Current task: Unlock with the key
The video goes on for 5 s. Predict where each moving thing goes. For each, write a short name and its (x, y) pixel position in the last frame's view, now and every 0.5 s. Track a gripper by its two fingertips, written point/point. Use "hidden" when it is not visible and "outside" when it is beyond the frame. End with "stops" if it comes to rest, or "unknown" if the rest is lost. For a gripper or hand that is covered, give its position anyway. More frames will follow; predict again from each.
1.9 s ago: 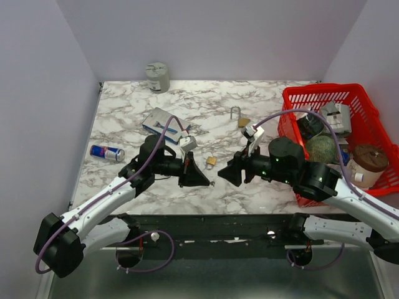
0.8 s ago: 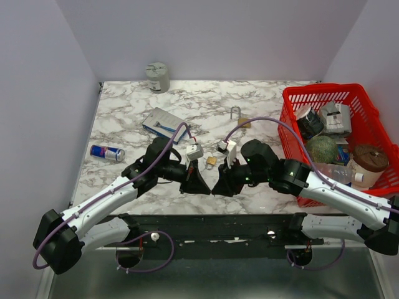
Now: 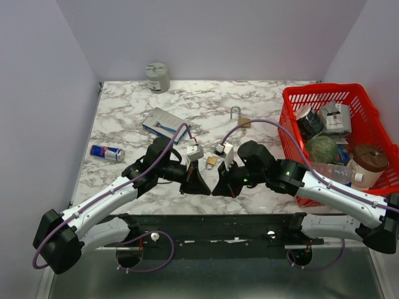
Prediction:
small brass padlock: (211, 163) (211, 163) (211, 163) (211, 163) hidden hidden hidden (205, 170) stops
small silver key: (211, 194) (222, 178) (236, 166) (243, 166) (243, 167) (241, 168) stops
robot's left gripper: (211, 193)/(211, 193) (205, 173)/(211, 184) (198, 163)/(211, 167) (205, 152)/(218, 155) (216, 157)/(228, 161) (217, 166)/(229, 171) (216, 169)/(228, 175) (209, 162)/(223, 169) (202, 163)/(216, 170) (200, 166)/(212, 173) (202, 167)/(211, 173)
robot's right gripper: (213, 193)/(213, 193) (222, 182)/(222, 182) (239, 167)/(239, 167) (246, 169)/(246, 169) (245, 170)/(245, 170) (244, 171)/(244, 171) stops

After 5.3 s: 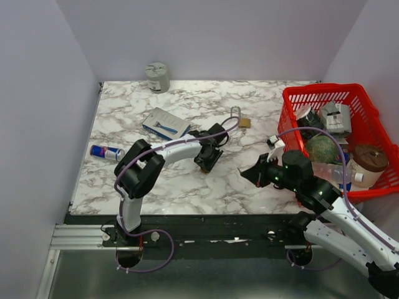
small brass padlock: (205, 170) (202, 162) (203, 155) (204, 151) (204, 150) (204, 149) stops
small silver key: (239, 171) (238, 171) (225, 168) (208, 163) (206, 158) (206, 156) stops
robot's left gripper: (205, 168)/(209, 171) (205, 165)/(207, 166) (203, 150)/(206, 150) (204, 149)/(207, 148) (204, 148)/(207, 147) (204, 148)/(208, 147) (204, 146)/(208, 145) stops
robot's right gripper: (242, 173)/(242, 173) (243, 174)/(243, 174) (218, 177)/(218, 177) (209, 165)/(209, 165) (208, 160)/(208, 160) (208, 158)/(208, 158) (207, 156)/(207, 156) stops

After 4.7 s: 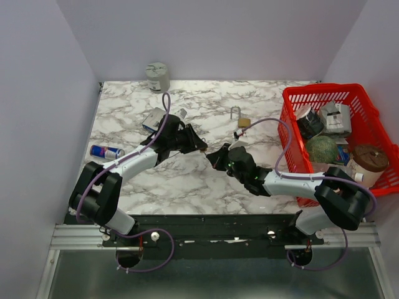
small brass padlock: (203, 148) (201, 148) (200, 147) (200, 145) (201, 145) (202, 146) (202, 146) (202, 145) (203, 142) (204, 138) (209, 131)
small silver key: (205, 154) (203, 154) (201, 153) (201, 152) (202, 152) (203, 152) (203, 151) (203, 150) (204, 146) (205, 142) (210, 136)
robot's left gripper: (203, 146)/(206, 145) (201, 147)/(204, 145) (199, 145)/(202, 143) (200, 144)/(203, 142) (201, 144)/(204, 142) (202, 145)/(205, 143) (202, 145)/(205, 143) (202, 144)/(205, 142) (203, 143)/(206, 141) (203, 138)/(207, 136) (209, 131)/(212, 130)
robot's right gripper: (208, 155)/(208, 155) (206, 155)/(206, 155) (203, 154)/(203, 154) (203, 153)/(203, 153) (204, 154)/(204, 154) (206, 154)/(206, 154) (206, 153)/(206, 153) (205, 150)/(205, 150) (206, 147)/(206, 147) (207, 142)/(207, 142) (212, 136)/(212, 136)

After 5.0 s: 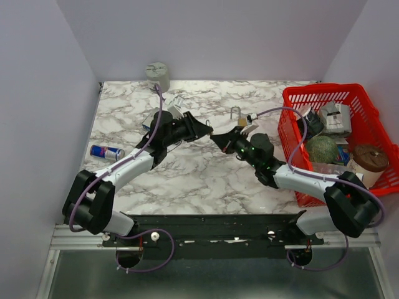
small brass padlock: (209, 130) (216, 127) (220, 126) (222, 129) (222, 142) (219, 162) (216, 181) (215, 184) (215, 176) (212, 169) (211, 166)
small silver key: (211, 135) (216, 134) (219, 132) (221, 136) (220, 151) (215, 170) (210, 189) (209, 192) (209, 183) hidden hidden
robot's left gripper: (209, 130)/(212, 129) (217, 127)/(219, 127) (220, 126)/(222, 127) (223, 127)/(225, 128) (223, 140)/(225, 142) (219, 175)/(218, 178) (217, 183)/(215, 186) (217, 183)/(215, 186) (215, 173)/(216, 177) (209, 167)/(213, 171) (206, 165)/(210, 168)
robot's right gripper: (213, 135)/(213, 135) (218, 133)/(218, 133) (220, 133)/(220, 133) (223, 134)/(223, 134) (231, 145)/(239, 142) (228, 156)/(233, 143) (223, 185)/(221, 171) (218, 184)/(217, 181) (216, 172)/(216, 172) (214, 166)/(214, 166) (216, 164)/(227, 160)

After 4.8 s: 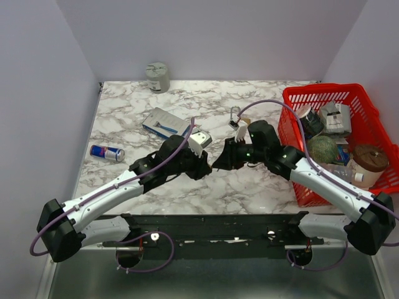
small brass padlock: (211, 168) (212, 162) (214, 156) (214, 144) (212, 127) (211, 123) stops
small silver key: hidden hidden hidden (212, 149) (211, 131) (209, 128) stops
robot's left gripper: (207, 166)/(211, 169) (207, 168)/(211, 170) (211, 162)/(216, 163) (214, 141)/(219, 142) (210, 121)/(214, 121) (206, 120)/(212, 120) (202, 121)/(215, 120) (199, 107)/(215, 108) (179, 92)/(200, 96) (154, 123)/(175, 128) (150, 128)/(171, 132)
robot's right gripper: (213, 165)/(217, 164) (228, 159)/(241, 155) (245, 165)/(258, 162) (254, 175)/(267, 172) (258, 178)/(271, 176) (260, 180)/(273, 178) (260, 180)/(273, 178) (257, 177)/(273, 173) (248, 157)/(265, 153) (258, 144)/(276, 142) (258, 146)/(276, 144)

